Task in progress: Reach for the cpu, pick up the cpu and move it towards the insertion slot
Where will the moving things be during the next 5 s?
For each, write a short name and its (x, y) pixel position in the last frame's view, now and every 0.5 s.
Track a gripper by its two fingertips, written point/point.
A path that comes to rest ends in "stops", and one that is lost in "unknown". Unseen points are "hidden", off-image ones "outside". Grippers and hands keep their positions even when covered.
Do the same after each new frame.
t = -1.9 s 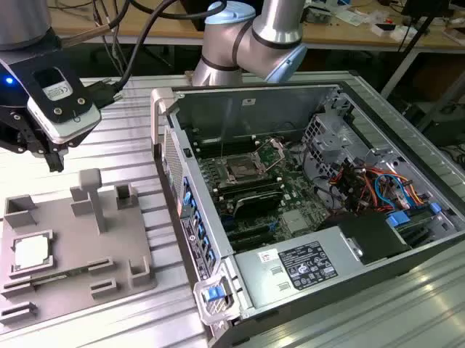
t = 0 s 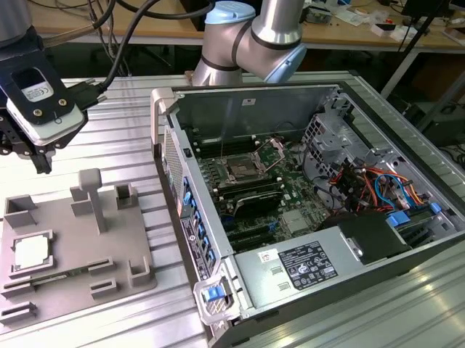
gripper: (47, 170)/(47, 170) (47, 170)/(47, 171) (47, 170)/(46, 171) (52, 170)/(41, 171) (45, 174)/(27, 177) (39, 178)/(8, 183) (38, 182)/outside stops

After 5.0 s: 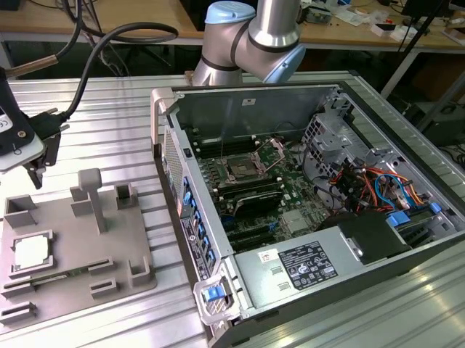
gripper: (39, 185)/(0, 191) (41, 188)/(2, 194) (41, 189)/(3, 195) (42, 189)/(3, 195) (42, 190)/(4, 196) (42, 191)/(4, 197) (43, 192)/(5, 198) stops

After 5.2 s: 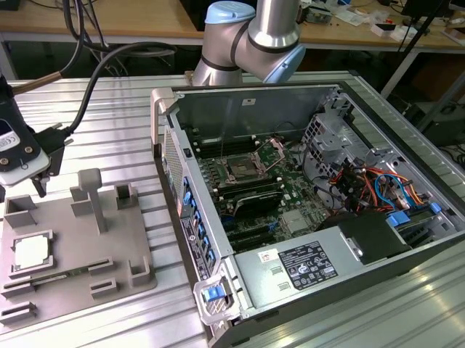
gripper: (44, 194)/(7, 201) (44, 195)/(7, 201) (44, 195)/(7, 202) (44, 195)/(7, 202) (44, 195)/(7, 202) (45, 198)/(7, 205) (44, 206)/(8, 213) (44, 212)/(7, 219) (45, 217)/(8, 225) stops

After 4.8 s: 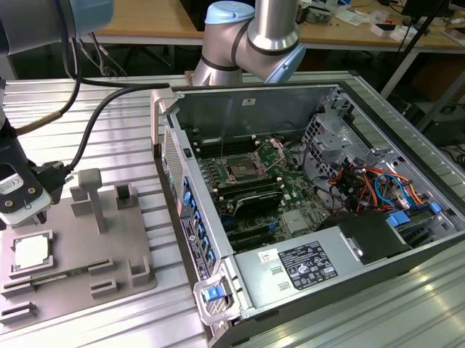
gripper: (45, 220)/(9, 228) (45, 220)/(9, 228) (49, 221)/(7, 230) (52, 225)/(6, 235) (53, 232)/(6, 243) (51, 238)/(6, 251) (50, 239)/(5, 251) (50, 239)/(5, 251) (51, 239)/(5, 252) (52, 242)/(8, 255) (53, 245)/(9, 258)

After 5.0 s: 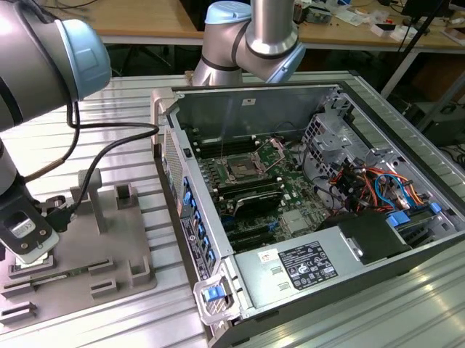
gripper: (53, 245)/(9, 258) (53, 248)/(10, 260) (55, 249)/(12, 260) (56, 250)/(14, 261) (54, 251)/(18, 260) (53, 252)/(20, 260) (53, 252)/(20, 260) (52, 251)/(19, 259) (50, 248)/(16, 256) stops

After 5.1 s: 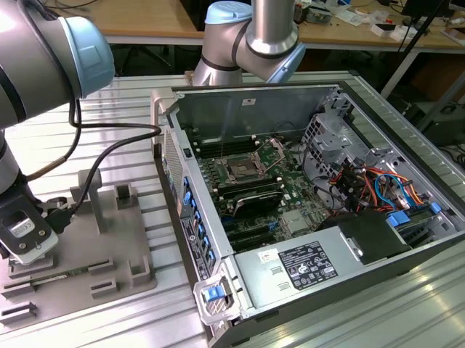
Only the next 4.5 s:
silver square CPU: (28, 246) (27, 246) (26, 245) (25, 244) (24, 242) (23, 241) (22, 241) (22, 240) (21, 239) (19, 237)
gripper: (49, 246)/(15, 255) (48, 245)/(14, 253) (48, 245)/(13, 253) (47, 243)/(12, 251) (45, 241)/(10, 249) (45, 240)/(9, 248) (45, 240)/(9, 248) (44, 239)/(8, 247) (43, 237)/(6, 246) (42, 235)/(5, 244)

